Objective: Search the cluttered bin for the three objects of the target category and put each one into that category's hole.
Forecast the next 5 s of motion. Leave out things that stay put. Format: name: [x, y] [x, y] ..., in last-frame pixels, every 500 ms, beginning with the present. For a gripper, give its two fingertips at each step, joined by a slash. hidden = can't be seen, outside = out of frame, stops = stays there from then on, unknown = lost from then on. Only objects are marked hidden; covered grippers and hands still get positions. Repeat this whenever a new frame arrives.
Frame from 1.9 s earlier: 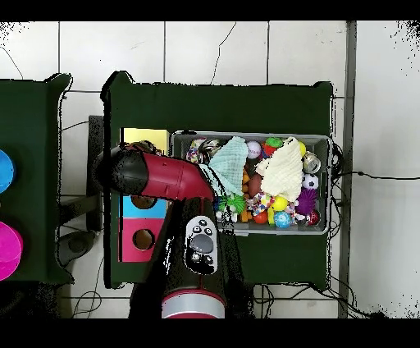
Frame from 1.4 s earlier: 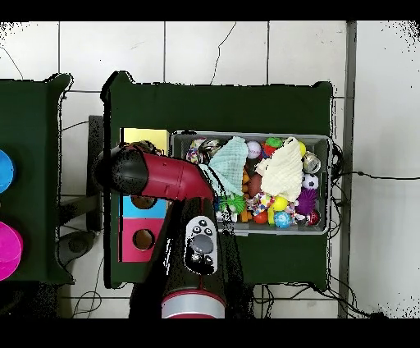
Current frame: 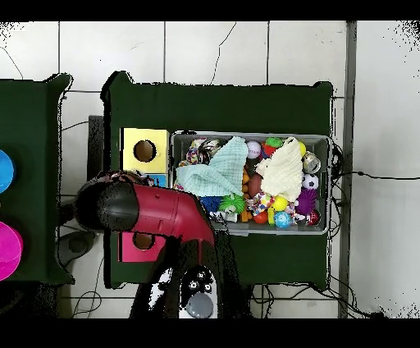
gripper: [138, 175]/[138, 175] [145, 195]/[145, 195] [144, 208]/[144, 208] [148, 199]/[148, 199] [148, 186]/[148, 186] [146, 187]/[149, 187] [142, 184]/[155, 187] [142, 185]/[156, 187] [156, 180]/[170, 181] [178, 164]/[193, 167] [198, 163]/[212, 165]

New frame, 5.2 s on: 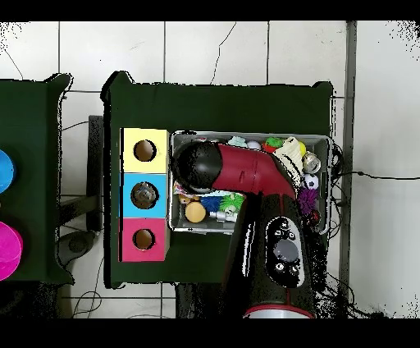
cream knitted cloth: [282, 169] [282, 169] [282, 169] [282, 169] [282, 169] [282, 169] [282, 169] [262, 171] [234, 164] [217, 163] [220, 164]
gripper: [201, 164]/[215, 166] [224, 165]/[237, 166] [245, 168]/[258, 170] [262, 173]/[275, 174] [267, 169]/[280, 169] [273, 163]/[274, 163] [273, 161]/[273, 161] [247, 160]/[247, 160] [204, 164]/[204, 164] [178, 169]/[190, 170] [199, 179]/[212, 178]

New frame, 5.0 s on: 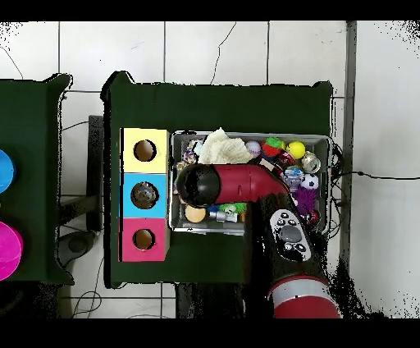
gripper: [201, 179]/[214, 178] [223, 173]/[237, 173] [232, 166]/[246, 164] [241, 165]/[253, 162] [261, 168]/[273, 166] [281, 169]/[294, 168] [291, 170]/[304, 168] [294, 169]/[307, 167] [291, 166]/[304, 165] [281, 158]/[295, 157] [276, 159]/[289, 157]

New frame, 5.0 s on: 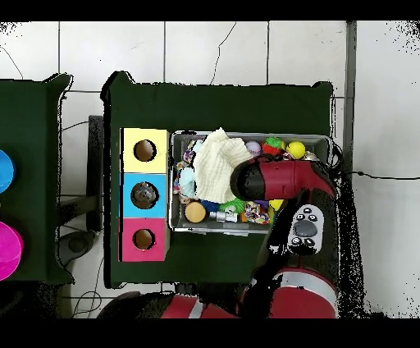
gripper: [276, 159]/[289, 157] [275, 158]/[288, 156] [278, 160]/[290, 159] [282, 155]/[295, 153] [281, 153]/[294, 151] [282, 159]/[295, 157] [289, 168]/[301, 166] [289, 174]/[301, 172] [289, 177]/[301, 176] [289, 178]/[301, 177] [287, 181]/[299, 180]

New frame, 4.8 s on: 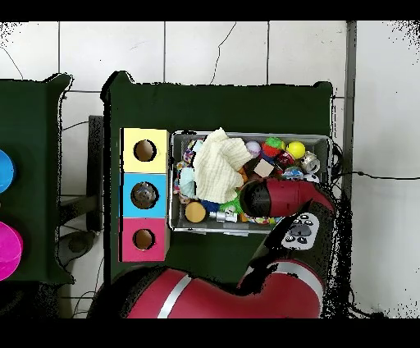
gripper: [288, 180]/[300, 180] [285, 181]/[298, 181] [283, 180]/[296, 180] [283, 180]/[295, 180] [282, 177]/[294, 177] [278, 168]/[290, 168] [274, 170]/[286, 169] [275, 170]/[288, 169] [281, 174]/[293, 173] [287, 174]/[298, 173] [289, 172]/[300, 170]

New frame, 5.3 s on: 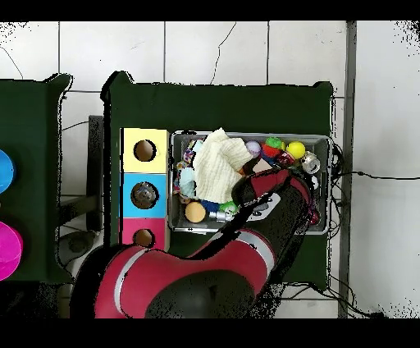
crushed blue and silver can: hidden hidden hidden hidden hidden [220, 185] [197, 189] [184, 187] [169, 180] [146, 172] [141, 179]
gripper: [294, 172]/[297, 171] [296, 171]/[298, 171] [294, 180]/[296, 181] [281, 173]/[284, 174] [255, 162]/[258, 163] [229, 168]/[231, 169] [204, 178]/[206, 179] [190, 176]/[193, 178] [173, 167]/[176, 169] [155, 161]/[157, 162] [147, 172]/[149, 174]

